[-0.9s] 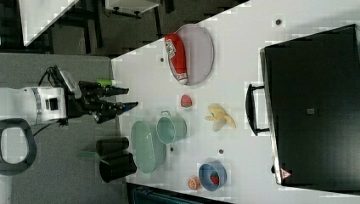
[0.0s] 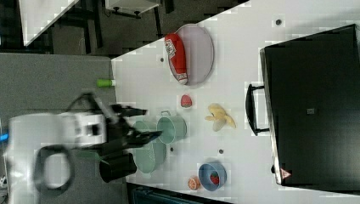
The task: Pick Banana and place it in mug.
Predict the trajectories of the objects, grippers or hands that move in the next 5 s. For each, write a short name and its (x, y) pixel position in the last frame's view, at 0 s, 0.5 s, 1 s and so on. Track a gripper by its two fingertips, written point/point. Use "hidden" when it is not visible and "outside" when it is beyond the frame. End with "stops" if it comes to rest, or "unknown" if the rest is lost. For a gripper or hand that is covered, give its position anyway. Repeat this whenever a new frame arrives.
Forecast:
peeled toy banana: (220, 117) (220, 117) (220, 117) (220, 117) (212, 118) (187, 119) (162, 121) (146, 128) (143, 134) (160, 132) (166, 127)
robot gripper: (147, 112)/(162, 132) (196, 127)/(204, 134) (221, 127)/(225, 128) (223, 122)/(227, 122) (215, 122)/(218, 122) (189, 124)/(192, 124) (163, 126)/(167, 127) (145, 132)/(150, 135) (141, 137)/(147, 141) (154, 136)/(161, 141) (149, 132)/(160, 141)

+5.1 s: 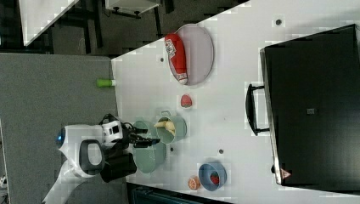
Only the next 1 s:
robot gripper: (148, 131)/(160, 141) (138, 112)/(152, 128) (136, 103)/(151, 130)

